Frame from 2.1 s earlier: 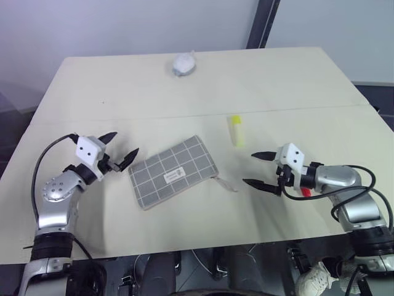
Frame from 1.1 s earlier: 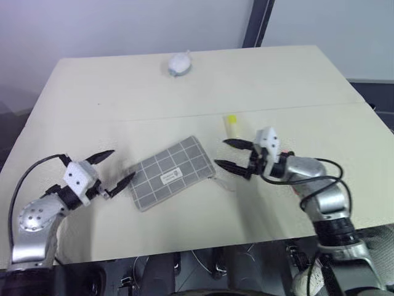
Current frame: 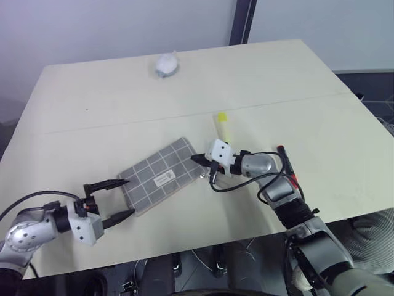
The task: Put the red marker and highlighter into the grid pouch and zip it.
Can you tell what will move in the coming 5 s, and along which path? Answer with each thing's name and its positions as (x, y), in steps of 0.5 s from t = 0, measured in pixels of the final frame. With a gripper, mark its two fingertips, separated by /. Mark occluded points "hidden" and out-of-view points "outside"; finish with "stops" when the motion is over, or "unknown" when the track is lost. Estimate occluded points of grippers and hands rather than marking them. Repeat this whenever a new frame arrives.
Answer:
gray grid pouch: (163, 176) (163, 174) (168, 168) (170, 158) (171, 152) (175, 149) (177, 149) (174, 148) (171, 146) (167, 140) (170, 135)
yellow highlighter: (224, 129) (225, 129) (230, 130) (229, 130) (228, 130) (228, 130) (227, 130) (226, 130) (225, 130) (224, 127) (227, 120)
left gripper: (130, 181)/(135, 210) (127, 188)/(127, 213) (149, 187)/(141, 199) (152, 177)/(147, 187) (154, 170)/(151, 180) (157, 165)/(154, 175) (158, 163)/(155, 172) (156, 163)/(153, 172) (154, 163)/(151, 173) (150, 155)/(150, 163) (150, 149)/(150, 156)
right gripper: (191, 157)/(193, 160) (190, 157)/(192, 160) (195, 151)/(194, 158) (215, 137)/(203, 159) (203, 158)/(192, 173) (177, 177)/(173, 183) (172, 182)/(169, 189) (190, 164)/(183, 179) (208, 145)/(197, 170) (240, 114)/(221, 125) (241, 117)/(227, 125)

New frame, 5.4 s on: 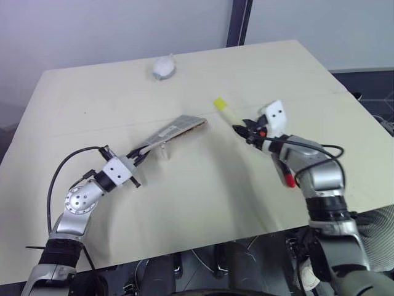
gray grid pouch: (172, 132) (174, 131) (174, 134) (183, 142) (186, 141) (189, 143) (193, 143) (192, 143) (193, 143) (196, 147) (204, 150)
yellow highlighter: (229, 114) (212, 134) (208, 138) (193, 149) hidden hidden hidden hidden hidden hidden hidden
red and black marker: (284, 166) (284, 166) (283, 165) hidden hidden (289, 168) (286, 168) (252, 158) (238, 156) (205, 155) (199, 152)
left gripper: (149, 145)/(150, 150) (149, 141)/(150, 147) (155, 145)/(154, 152) (164, 149)/(159, 158) (164, 148)/(161, 157) (164, 150)/(161, 158) (167, 149)/(165, 157) (167, 151)/(164, 158) (169, 151)/(166, 159) (176, 152)/(172, 162) (179, 154)/(174, 163)
right gripper: (242, 120)/(232, 126) (227, 137)/(220, 146) (222, 138)/(216, 147) (193, 142)/(198, 154) (203, 139)/(201, 171) (280, 139)/(259, 156) (295, 173)/(278, 177) (261, 160)/(254, 167) (245, 154)/(242, 162) (201, 152)/(194, 157) (212, 133)/(197, 158)

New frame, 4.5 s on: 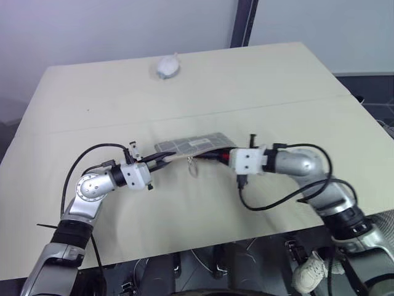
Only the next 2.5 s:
gray grid pouch: (196, 147) (204, 150) (207, 146) (219, 144) stops
red and black marker: (205, 155) (199, 152) hidden (213, 146) (214, 147) hidden
left gripper: (176, 152)/(172, 162) (179, 154)/(174, 163) (184, 151)/(180, 159) (197, 144)/(192, 153) (195, 145)/(191, 154) (186, 146)/(185, 157)
right gripper: (201, 152)/(194, 157) (212, 133)/(197, 158) (221, 138)/(208, 161) (208, 152)/(194, 161) (217, 154)/(213, 157) (259, 157)/(254, 161)

